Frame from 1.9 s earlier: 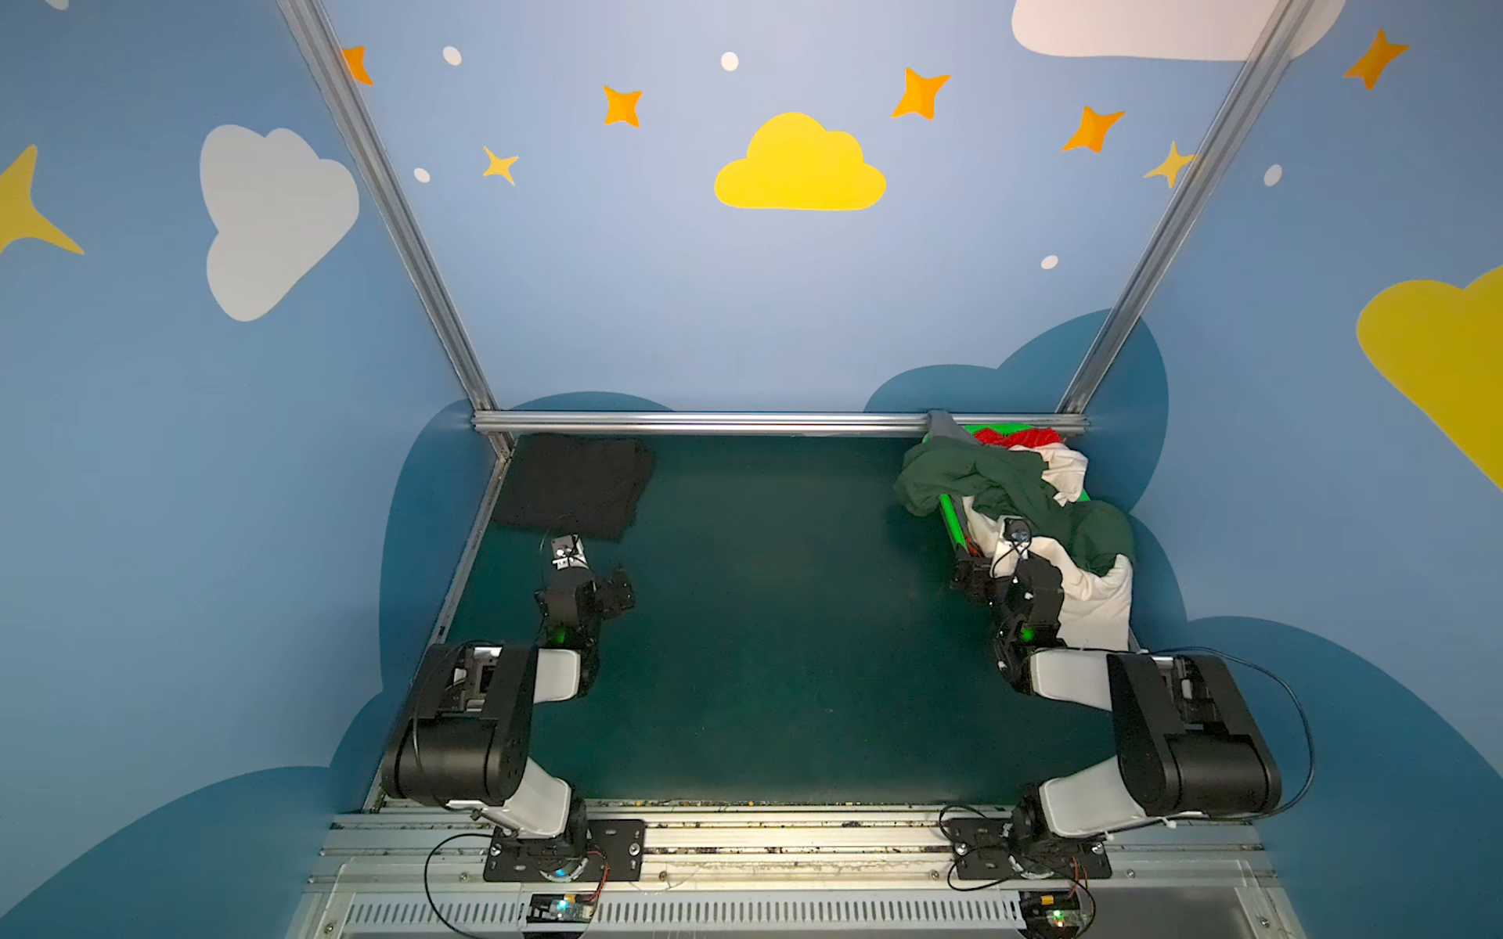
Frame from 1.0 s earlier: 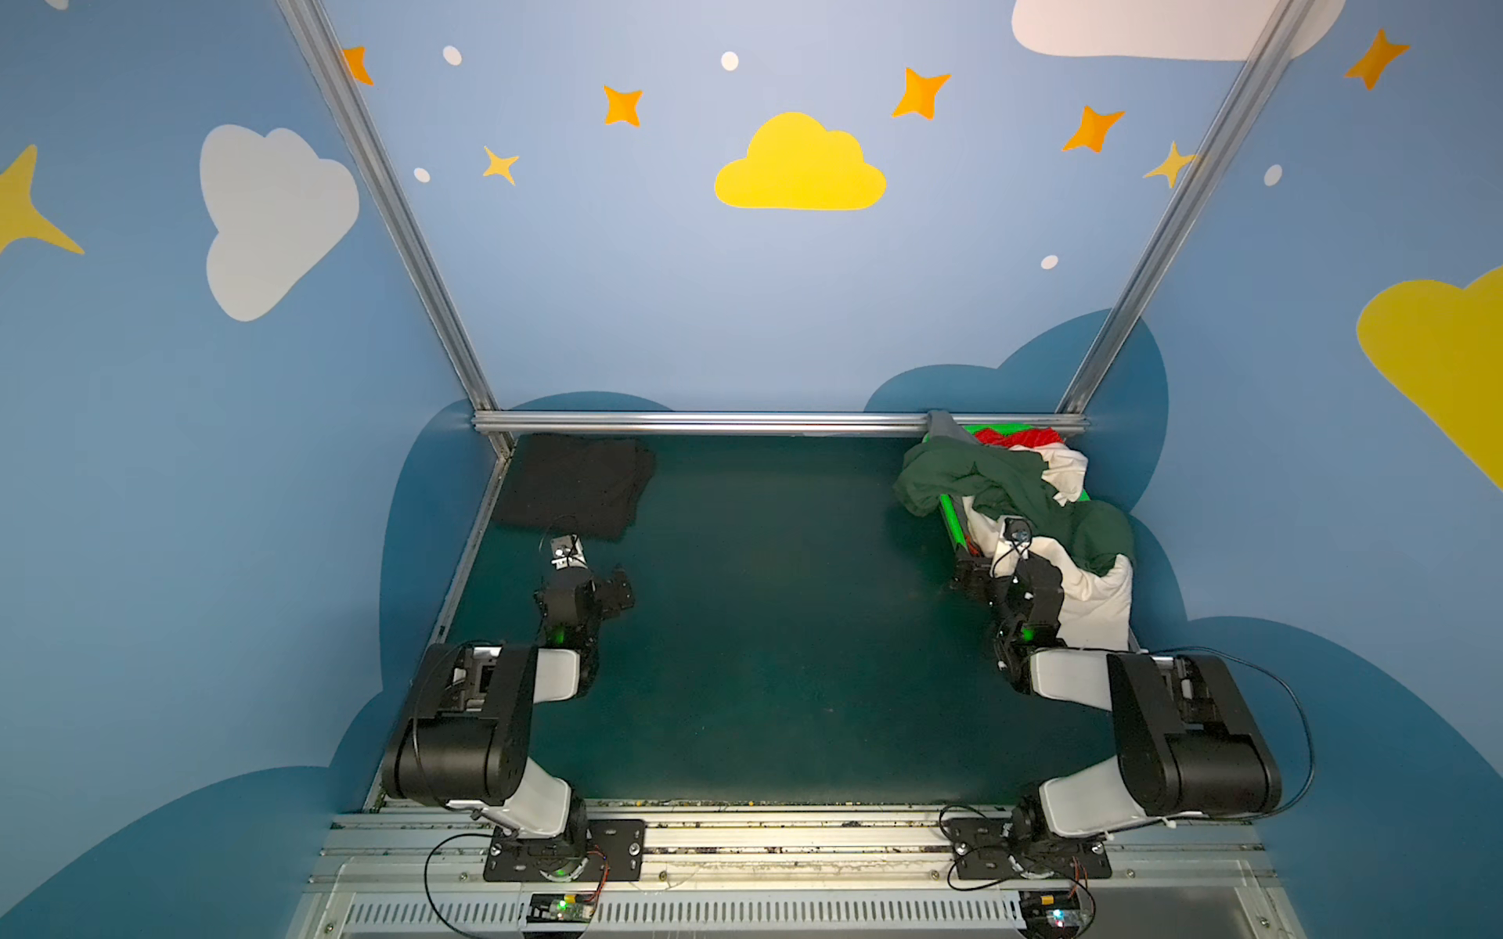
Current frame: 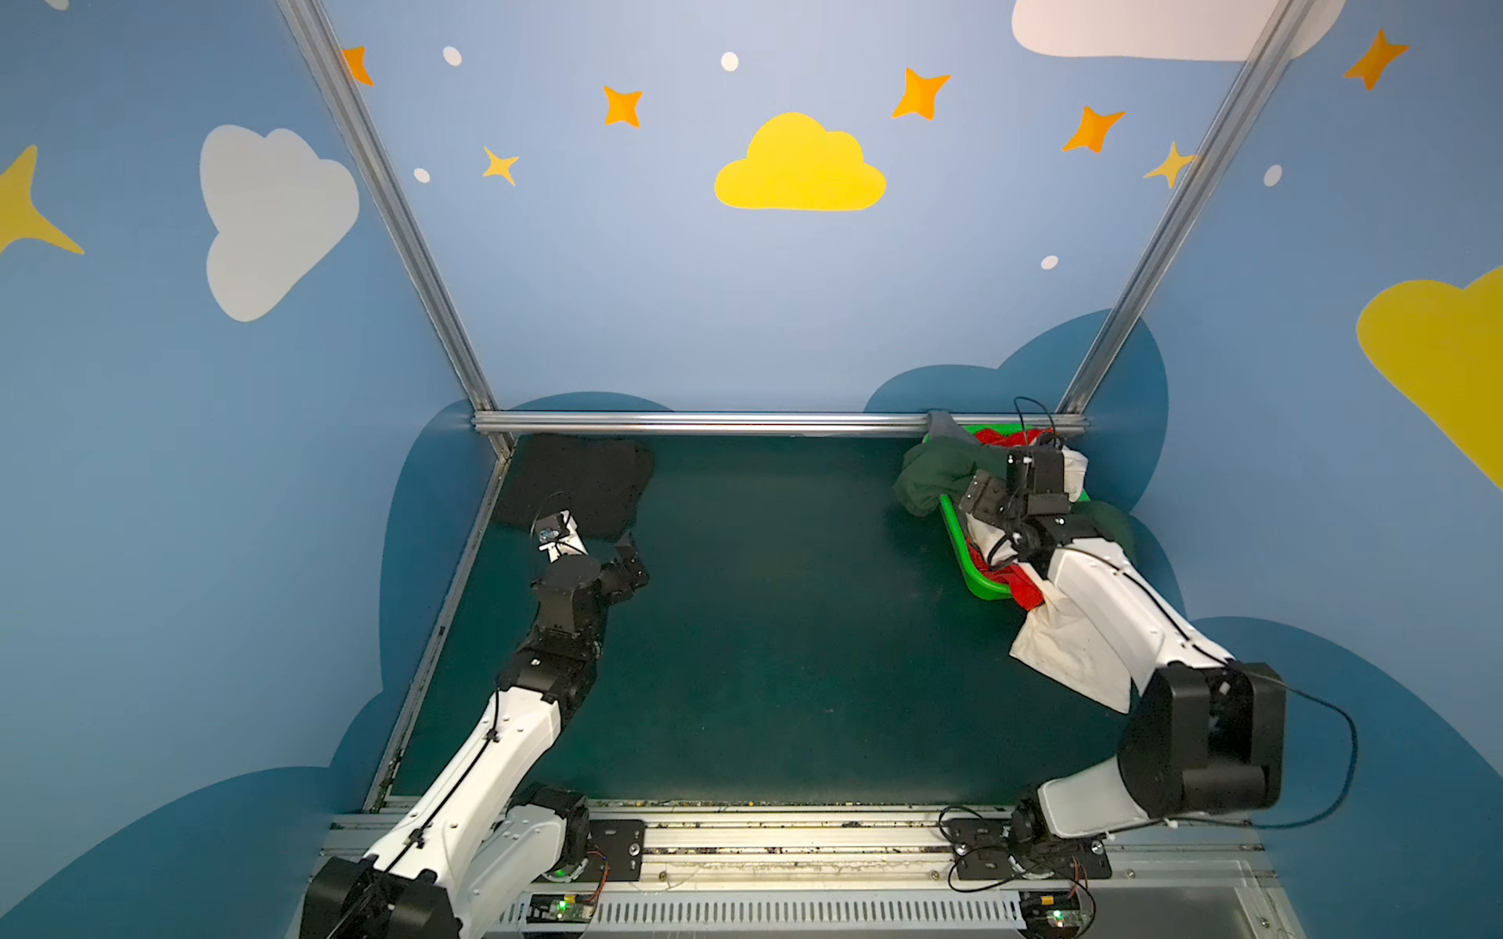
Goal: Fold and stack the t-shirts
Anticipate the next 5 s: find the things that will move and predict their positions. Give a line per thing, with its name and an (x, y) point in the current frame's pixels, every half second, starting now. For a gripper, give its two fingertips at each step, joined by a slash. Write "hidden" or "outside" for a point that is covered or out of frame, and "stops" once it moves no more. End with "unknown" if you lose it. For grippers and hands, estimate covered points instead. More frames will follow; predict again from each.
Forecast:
dark green t-shirt: (1010, 493) (1010, 493) (990, 496) (956, 501) (923, 506) (794, 558) (736, 585) (732, 588) (729, 592) (730, 578) (766, 584)
left gripper: (632, 538)/(648, 577) (670, 544)/(680, 586) (679, 542)/(688, 584) (668, 535)/(680, 575) (657, 527)/(673, 567) (607, 551)/(635, 592) (589, 565)/(619, 607) (595, 567)/(623, 608) (601, 570)/(626, 610) (607, 570)/(630, 610) (665, 563)/(682, 599)
right gripper: (975, 474)/(958, 507) (966, 469)/(956, 495) (938, 468)/(932, 488) (896, 469)/(893, 484) (853, 469)/(853, 479) (746, 475)/(748, 484) (709, 507)/(713, 516) (721, 562)/(726, 570) (733, 617)/(739, 624) (788, 583)/(792, 590) (838, 560)/(842, 567)

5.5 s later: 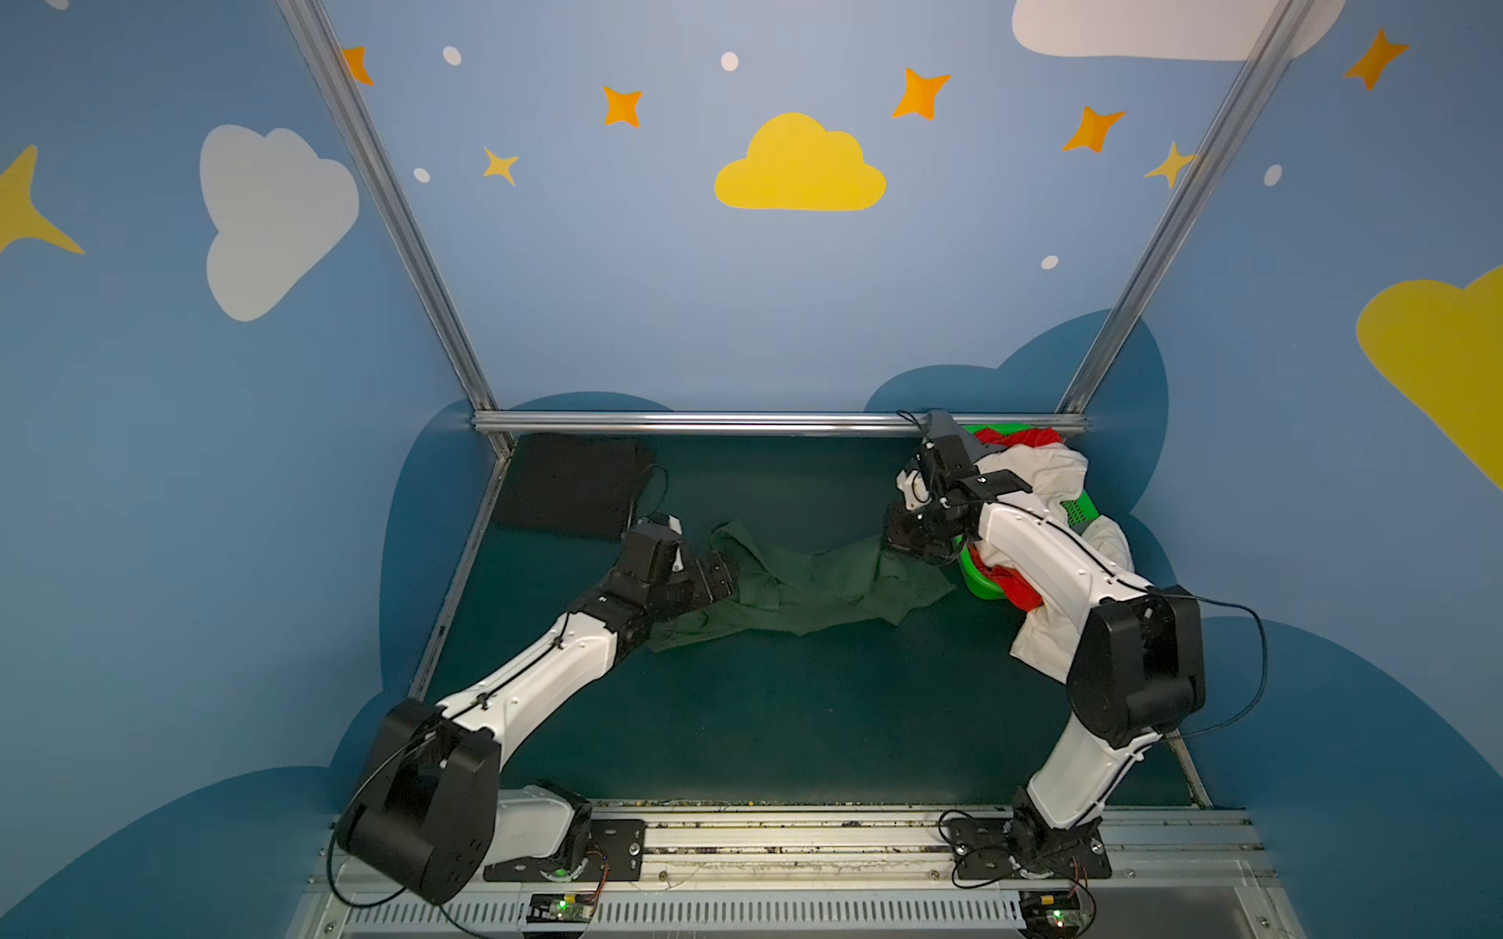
dark green t-shirt: (801, 589) (801, 589) (801, 589) (801, 589) (801, 585) (795, 539) (789, 503) (688, 587) (690, 569) (706, 552) (714, 545)
left gripper: (723, 556)/(733, 589) (770, 556)/(761, 587) (768, 566)/(759, 585) (760, 570)/(755, 579) (747, 554)/(745, 561) (720, 455)/(718, 462) (691, 455)/(688, 464) (620, 425)/(618, 434) (708, 425)/(707, 434) (766, 426)/(766, 436) (780, 416)/(780, 425)
right gripper: (888, 538)/(892, 545) (890, 549)/(895, 556) (892, 549)/(897, 556) (894, 549)/(899, 556) (897, 544)/(899, 551) (884, 452)/(886, 459) (897, 454)/(900, 463) (963, 441)/(965, 451) (873, 513)/(884, 544) (832, 541)/(846, 574) (786, 560)/(802, 588)

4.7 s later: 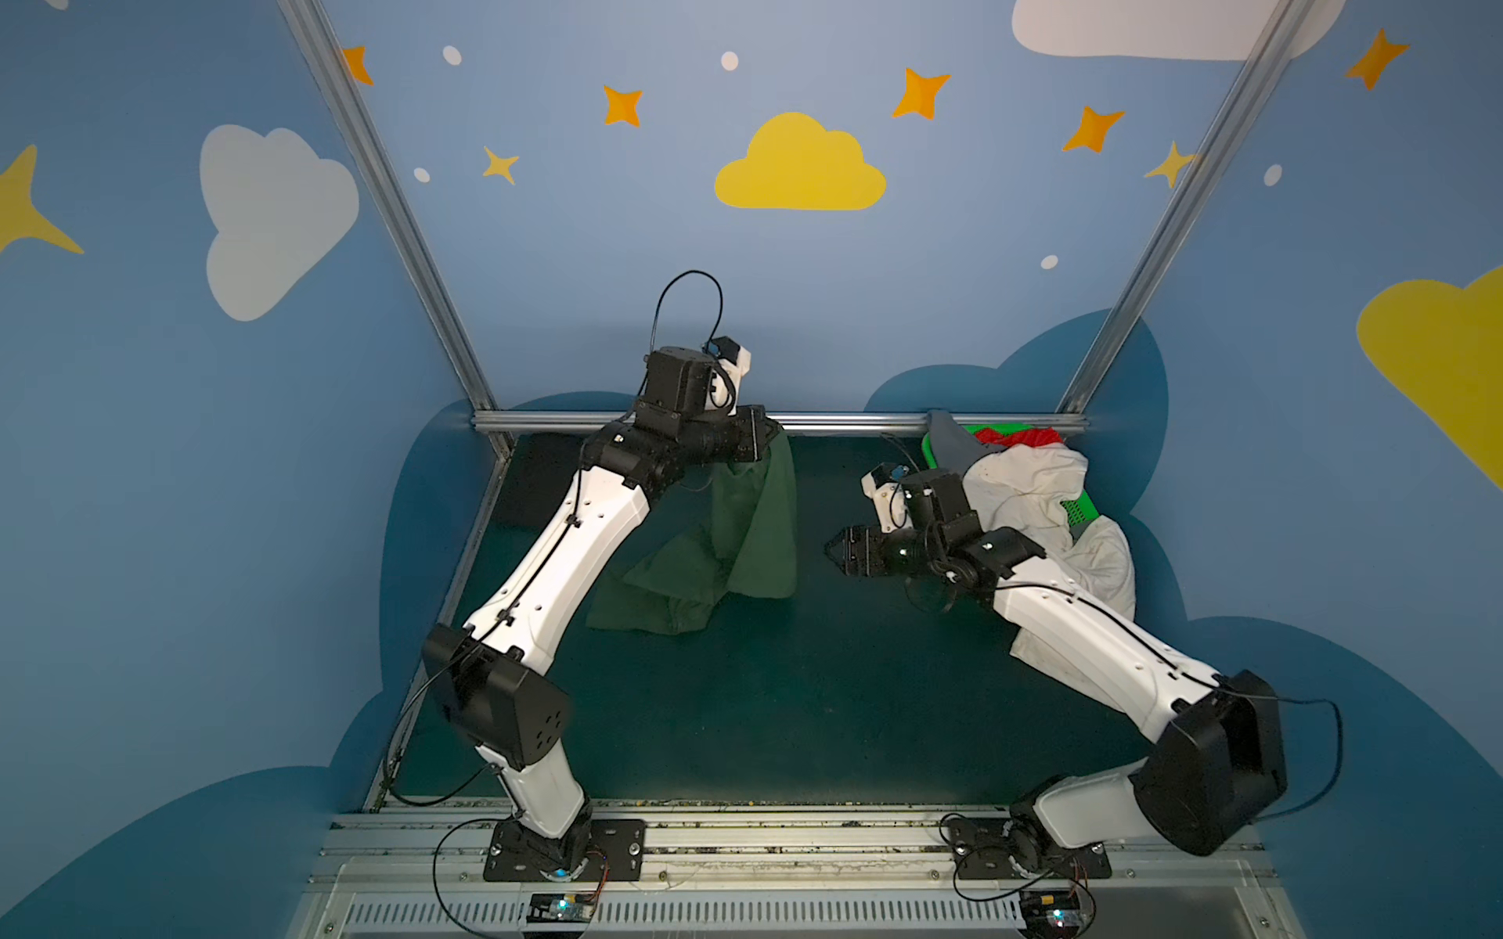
dark green t-shirt: (714, 547) (714, 545) (714, 545) (710, 545) (708, 543) (704, 541) (700, 540) (700, 542) (705, 548) (747, 607) (781, 658)
left gripper: (780, 427)/(780, 437) (779, 415)/(779, 424) (775, 422)/(775, 431) (769, 421)/(769, 430) (763, 417)/(763, 426) (747, 412)/(747, 422) (731, 409)/(731, 418) (735, 414)/(735, 423) (739, 435)/(739, 444) (783, 527)/(783, 537) (817, 528)/(817, 538)
right gripper: (827, 542)/(841, 573) (778, 562)/(794, 590) (784, 557)/(794, 585) (761, 551)/(779, 585) (726, 541)/(747, 578) (728, 524)/(743, 562) (745, 505)/(751, 544) (764, 494)/(768, 526) (790, 507)/(792, 518) (853, 535)/(856, 545) (883, 538)/(890, 555)

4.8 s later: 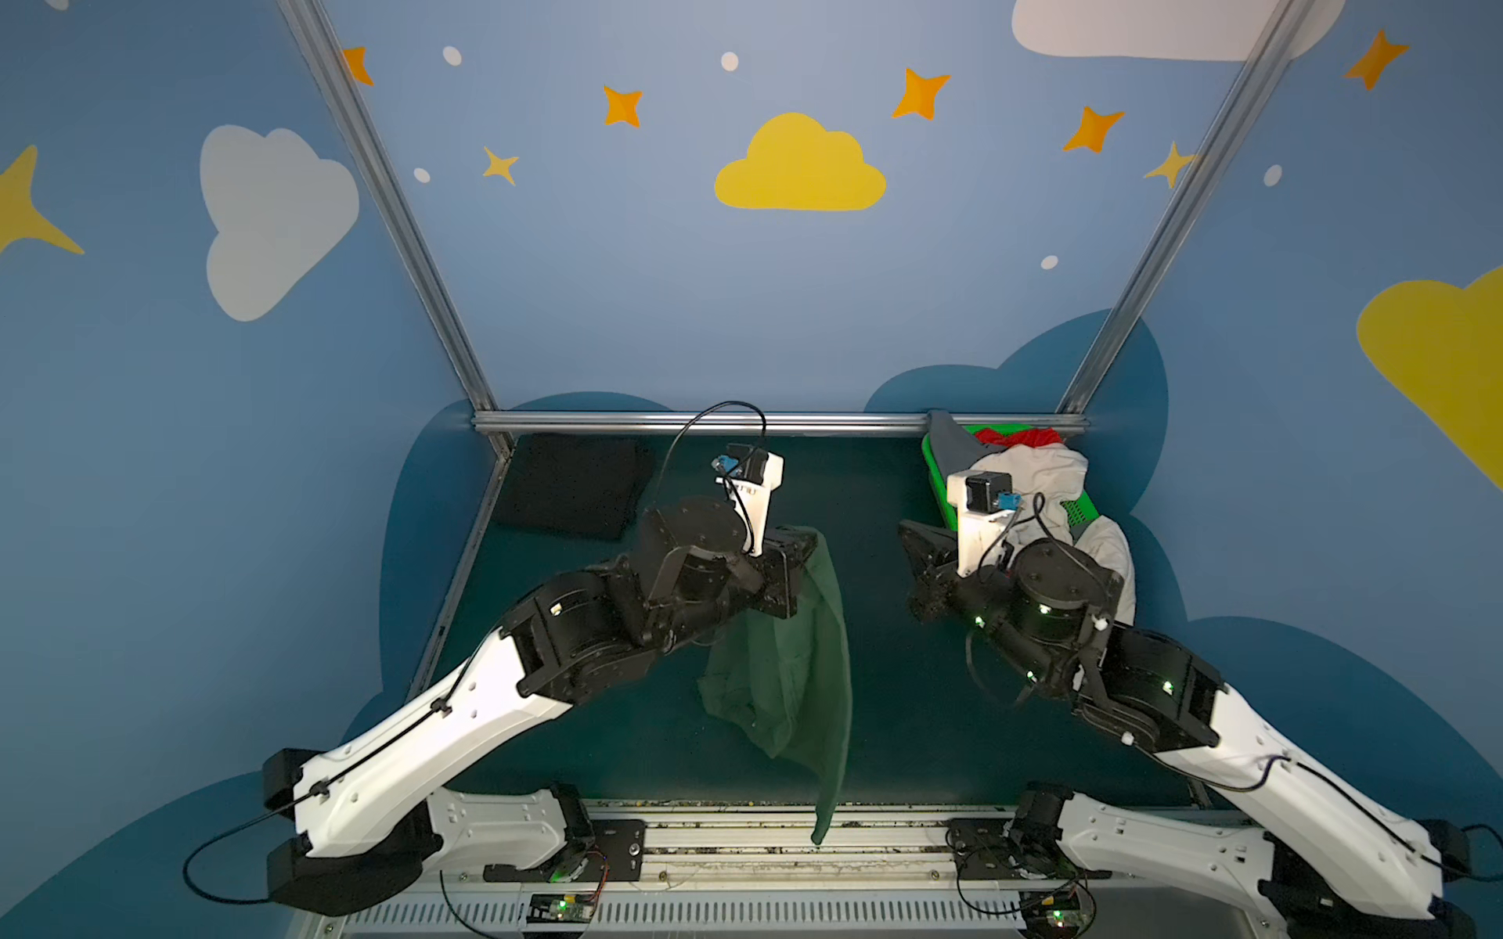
dark green t-shirt: (782, 667) (779, 640) (776, 620) (769, 617) (762, 615) (757, 612) (752, 606) (749, 603) (747, 599) (761, 613) (874, 646)
left gripper: (813, 540)/(813, 549) (825, 505)/(825, 514) (829, 479)/(829, 488) (811, 479)/(811, 488) (798, 478)/(798, 487) (788, 473)/(788, 482) (776, 468)/(776, 478) (767, 466)/(767, 475) (756, 460)/(756, 469) (773, 500)/(773, 509) (803, 516)/(801, 526)
right gripper: (902, 526)/(904, 538) (846, 561)/(862, 590) (804, 578)/(830, 620) (807, 559)/(828, 590) (813, 553)/(825, 571) (817, 554)/(823, 565) (823, 557)/(827, 566) (828, 561)/(833, 570) (827, 559)/(831, 568) (878, 545)/(881, 554) (979, 512)/(982, 521)

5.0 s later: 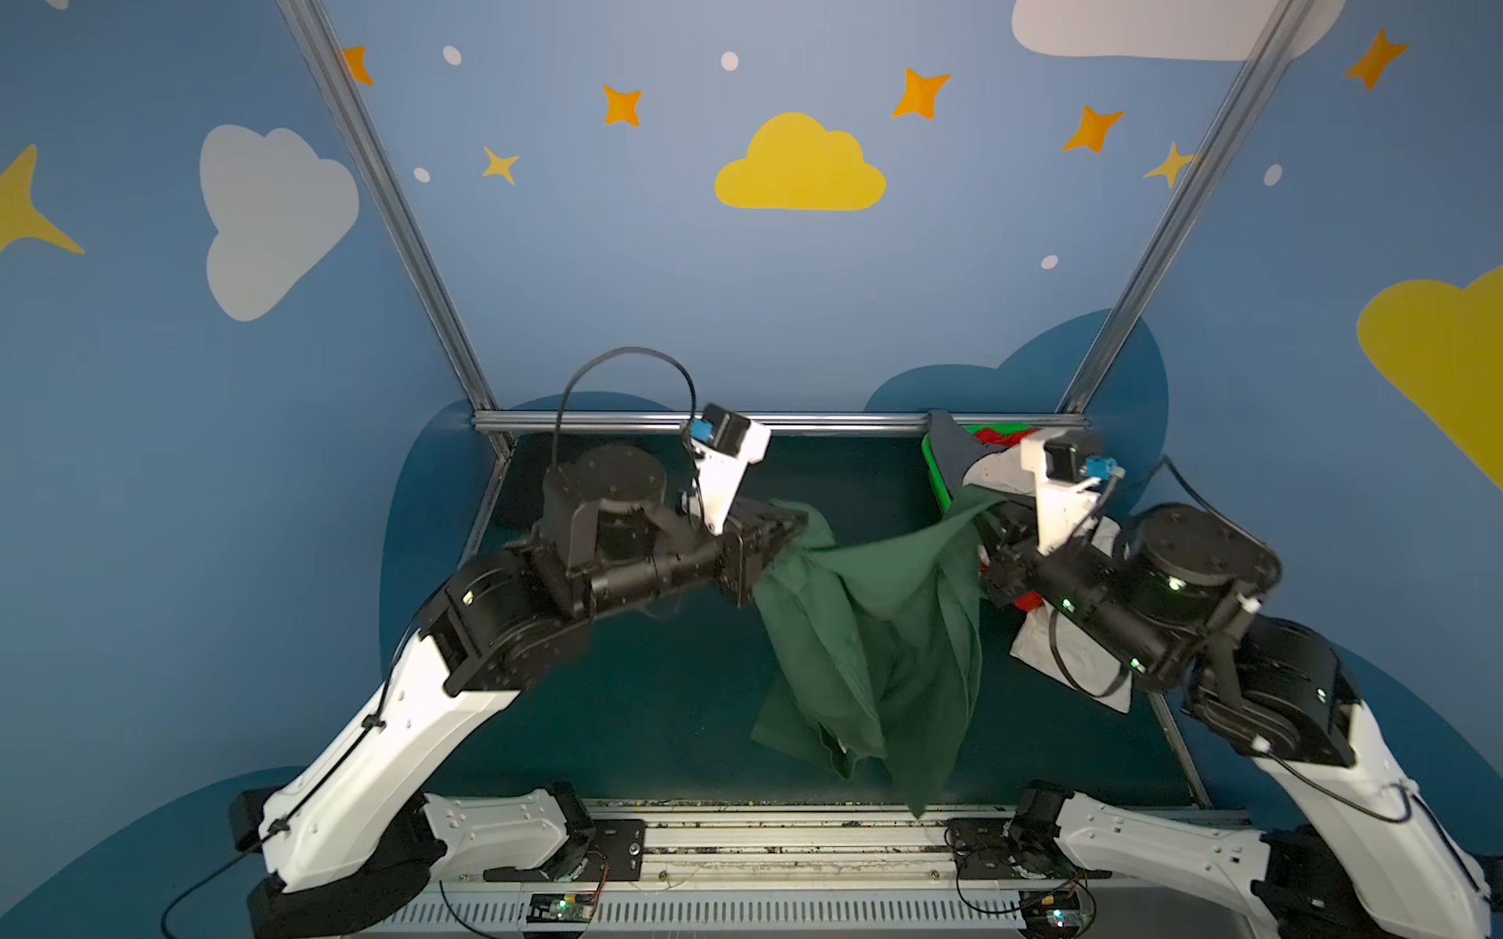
dark green t-shirt: (874, 646) (838, 629) (840, 629) (850, 627) (850, 627) (850, 627) (850, 627) (849, 626) (836, 616) (820, 601) (810, 592)
left gripper: (803, 516)/(801, 526) (744, 453)/(744, 462) (754, 490)/(751, 502) (802, 596)/(795, 623) (797, 608)/(782, 631) (795, 619)/(780, 636) (801, 625)/(794, 630) (773, 609)/(768, 616) (716, 574)/(714, 586) (703, 558)/(710, 584) (700, 617)/(702, 653)
right gripper: (979, 512)/(982, 521) (855, 474)/(857, 484) (861, 461)/(862, 472) (918, 519)/(910, 555) (917, 576)/(903, 611) (916, 608)/(899, 643) stops

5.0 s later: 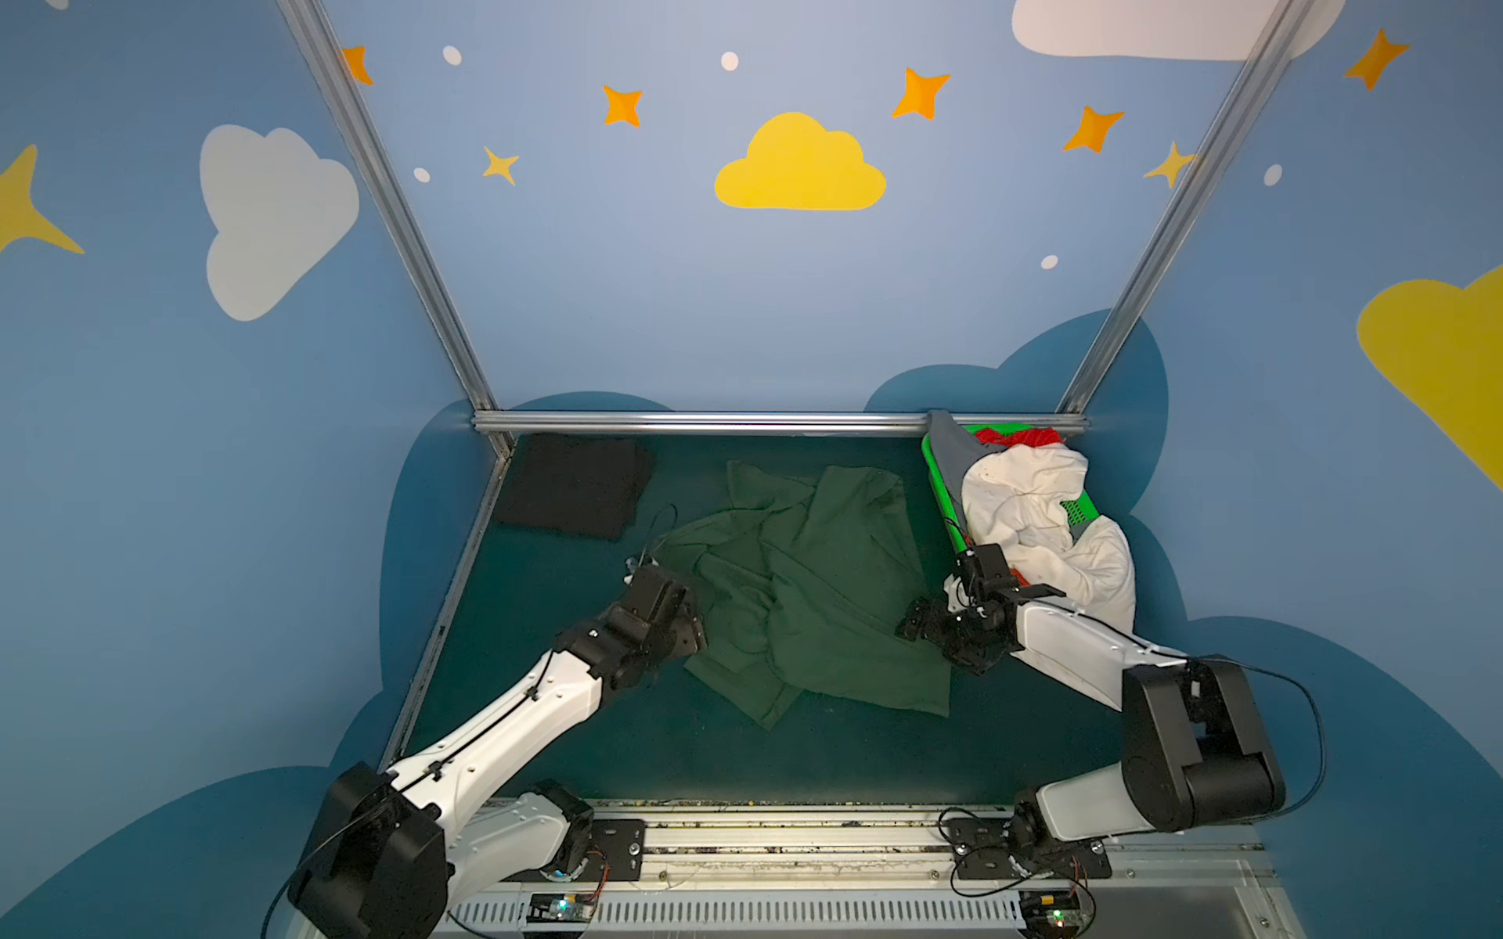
dark green t-shirt: (810, 592) (810, 592) (808, 592) (794, 599) (771, 622) (772, 645) stops
left gripper: (700, 617)/(702, 653) (728, 639)/(716, 667) (726, 629)/(718, 641) (685, 640)/(678, 647) (635, 668)/(625, 679) (616, 663)/(592, 691) (642, 582)/(613, 612) (715, 548)/(696, 573) (766, 528)/(755, 546) (768, 528)/(760, 539) (780, 531)/(773, 538)
right gripper: (914, 606)/(897, 634) (914, 617)/(899, 646) (917, 654)/(918, 670) (915, 666)/(921, 675) (927, 672)/(936, 681) (946, 676)/(964, 691) (932, 594)/(930, 625) (886, 535)/(895, 557) (855, 494)/(867, 507) (865, 485)/(871, 493) (883, 484)/(888, 491)

